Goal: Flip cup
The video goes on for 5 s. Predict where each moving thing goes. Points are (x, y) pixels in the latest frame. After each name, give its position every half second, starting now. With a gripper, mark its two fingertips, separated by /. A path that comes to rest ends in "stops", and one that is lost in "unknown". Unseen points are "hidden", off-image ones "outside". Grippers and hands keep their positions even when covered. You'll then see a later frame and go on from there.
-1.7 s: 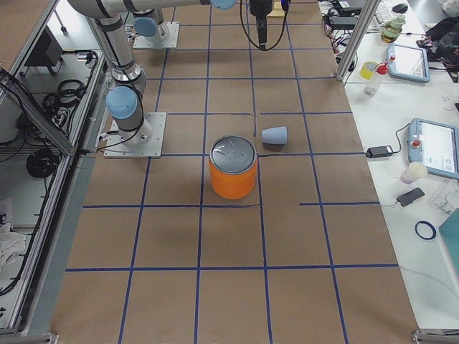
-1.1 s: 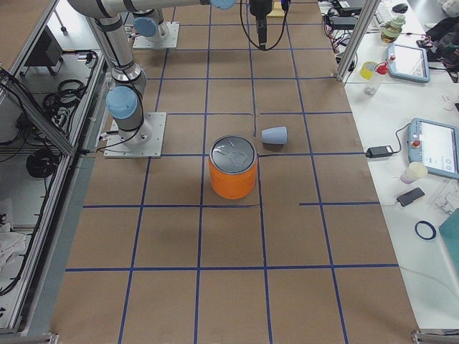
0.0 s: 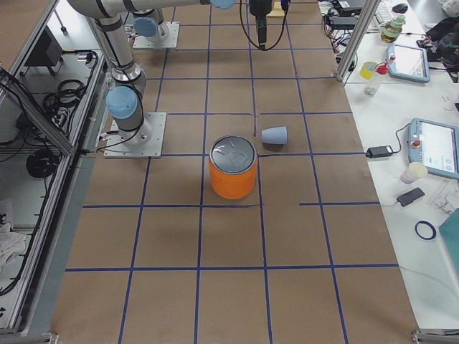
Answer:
light blue cup: (275, 135) (275, 135) (275, 135) (275, 135) (275, 135) (275, 135) (275, 135) (278, 122) (273, 99) (266, 73) (261, 62)
robot's right gripper: (261, 35)/(262, 49) (263, 38)/(264, 53) (270, 57)/(272, 72) (280, 91)/(283, 106) (280, 114)/(282, 129) (272, 125)/(274, 140) (271, 130)/(272, 144) (274, 124)/(275, 137) (269, 89)/(275, 100) (261, 64)/(271, 71) (255, 62)/(268, 64)

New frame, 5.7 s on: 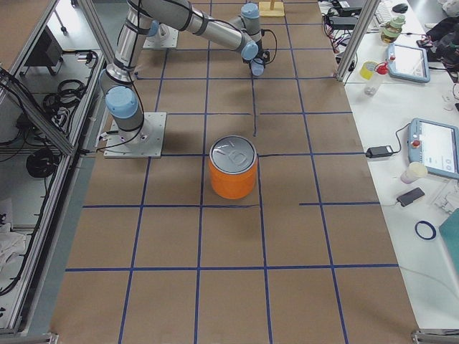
light blue cup: (256, 65) (256, 65) (256, 65) (256, 65) (256, 65) (256, 65) (256, 65) (256, 65) (256, 65) (258, 62) (263, 55)
robot's left gripper: outside outside outside outside (251, 17)/(253, 18) (254, 39)/(256, 36) (257, 52)/(260, 48) (256, 61)/(259, 56) (256, 62)/(258, 58) (259, 59)/(259, 59) (265, 51)/(265, 51)
robot's right gripper: (251, 68)/(264, 68) (250, 70)/(264, 69) (249, 59)/(266, 58) (244, 43)/(262, 45) (233, 41)/(248, 49) (237, 37)/(241, 50) (240, 34)/(240, 48) (246, 32)/(244, 47) stops

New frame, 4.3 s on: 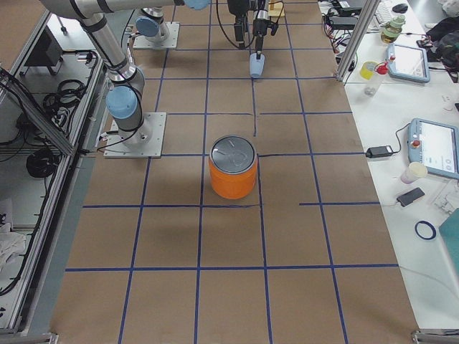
light blue cup: (257, 65) (262, 57) (266, 49) (271, 30) (275, 20) (277, 25) stops
robot's left gripper: (258, 61)/(259, 59) (262, 55)/(262, 55) (269, 43)/(269, 43) (270, 28)/(270, 29) (275, 22)/(275, 23) (277, 27)/(277, 28) (277, 18)/(275, 26) (267, 2)/(265, 10) outside outside outside

